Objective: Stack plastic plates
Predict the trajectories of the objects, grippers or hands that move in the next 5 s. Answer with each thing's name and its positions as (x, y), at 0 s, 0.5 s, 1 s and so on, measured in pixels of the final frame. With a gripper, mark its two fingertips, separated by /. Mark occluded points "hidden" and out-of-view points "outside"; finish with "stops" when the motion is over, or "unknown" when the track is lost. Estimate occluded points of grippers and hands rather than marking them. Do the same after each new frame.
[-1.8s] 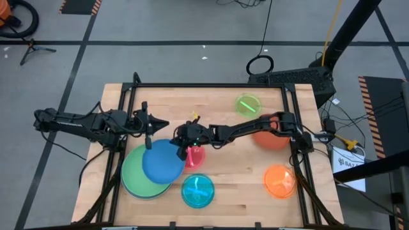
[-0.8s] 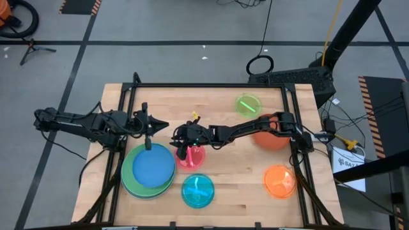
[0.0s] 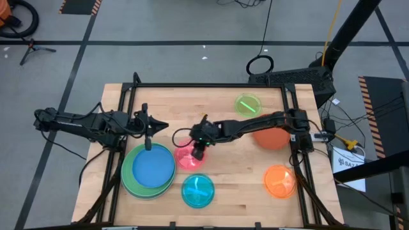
rust-red plastic plate: (271, 132) (271, 132) (271, 132) (271, 132) (270, 132) (269, 133) (265, 133) (253, 135) (224, 137) (199, 144) (180, 151)
robot's left gripper: (168, 124)/(169, 125) (168, 124)/(169, 126) (168, 124)/(169, 125) (168, 124)/(169, 126) (168, 124)/(169, 126) (168, 124)/(169, 126) (168, 124)/(169, 126) (168, 124)/(169, 126) (169, 123)/(169, 125) (169, 126)/(169, 128) (166, 134)/(166, 135)
robot's right gripper: (192, 145)/(194, 141) (236, 140)/(239, 136) (255, 138)/(259, 135) (253, 140)/(257, 137) (247, 138)/(251, 135) (250, 138)/(254, 136) (250, 140)/(251, 139) (244, 145)/(244, 145) (216, 156)/(216, 156) (197, 163)/(197, 163) (186, 169)/(186, 169)

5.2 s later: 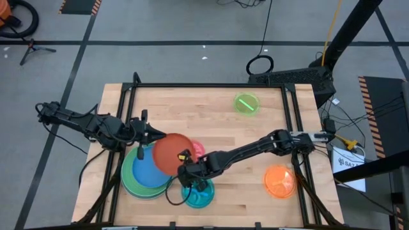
rust-red plastic plate: (174, 155) (162, 167) (158, 167) (158, 168) (157, 168) (153, 166) stops
robot's left gripper: (166, 134)/(166, 136) (166, 134)/(166, 135) (166, 134)/(166, 136) (166, 134)/(166, 136) (166, 134)/(166, 136) (166, 134)/(166, 136) (167, 135)/(166, 136) (173, 136)/(173, 138) (191, 139)/(191, 140) (196, 128)/(197, 129) (198, 134)/(198, 135)
robot's right gripper: (184, 171)/(184, 171) (180, 177)/(180, 177) (177, 175)/(177, 175) (177, 175)/(176, 175) (174, 173)/(171, 170) (175, 163)/(172, 158) (210, 148)/(209, 145) (219, 141)/(219, 140) (237, 139)/(237, 138) (247, 139)/(247, 138) (252, 138)/(252, 138)

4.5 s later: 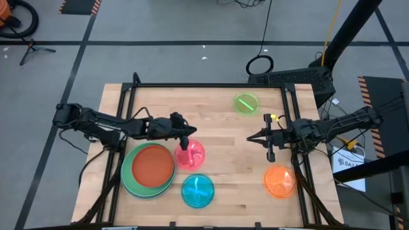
robot's left gripper: (196, 128)/(197, 129) (198, 134)/(198, 135) (197, 138)/(197, 140) (195, 144)/(195, 145) (194, 142)/(194, 143) (193, 139)/(194, 142) (193, 137)/(194, 143) (193, 136)/(195, 144) stops
robot's right gripper: (247, 139)/(247, 138) (252, 138)/(252, 138) (256, 139)/(256, 139) (257, 139)/(257, 139) (254, 139)/(254, 138) stops

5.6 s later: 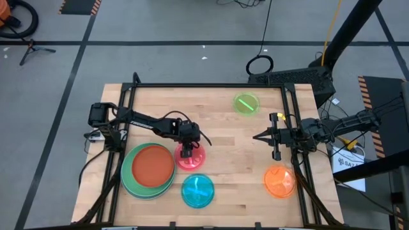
translucent pink plate: (190, 155) (190, 155) (192, 155) (197, 150) (189, 146) (177, 148) (164, 155) (156, 161) stops
robot's left gripper: (194, 139)/(194, 146) (194, 140)/(194, 142) (194, 140)/(194, 140) (194, 136)/(194, 136) (193, 130)/(193, 130) (173, 136)/(173, 136) (159, 140)/(159, 140) (154, 148)/(154, 148) (151, 150)/(151, 150) (152, 146)/(152, 149) (158, 141)/(159, 146)

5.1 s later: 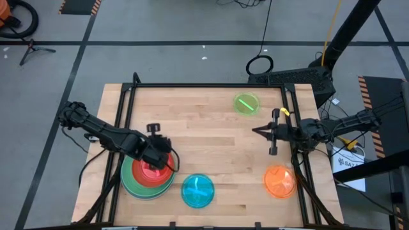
small translucent lime-green plate: (246, 104) (246, 104) (246, 104) (246, 104) (246, 104) (246, 104) (247, 104) (247, 104) (245, 105) (238, 105) (222, 111)
robot's left gripper: (165, 141)/(165, 147) (174, 135)/(174, 141) (171, 126)/(172, 131) (166, 124)/(167, 129) (164, 129)/(165, 134) stops
robot's right gripper: (252, 130)/(252, 130) (244, 122)/(244, 121) (239, 115)/(239, 115) (234, 109)/(234, 109) (232, 108)/(234, 107) (233, 106)/(238, 103) (233, 110)/(238, 107) (233, 111)/(236, 108) (232, 112)/(233, 111) (232, 113)/(232, 113) (218, 119)/(218, 118)

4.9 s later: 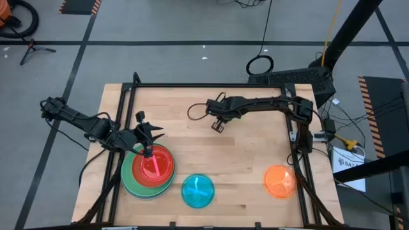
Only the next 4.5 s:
small translucent lime-green plate: (229, 107) (202, 123) (182, 138) (168, 153) (160, 163) (160, 165) (158, 166) stops
robot's left gripper: (164, 129)/(165, 134) (164, 128)/(165, 134) (166, 128)/(167, 133) (163, 124)/(164, 129) (162, 131)/(162, 137) (161, 135)/(162, 141) stops
robot's right gripper: (222, 115)/(222, 115) (203, 133)/(203, 133) (188, 150)/(188, 150) (175, 167)/(175, 167) (170, 180)/(170, 180) (172, 180)/(171, 180) (171, 177)/(169, 173) (167, 173)/(165, 166) (167, 168)/(166, 161) (191, 167)/(190, 160)

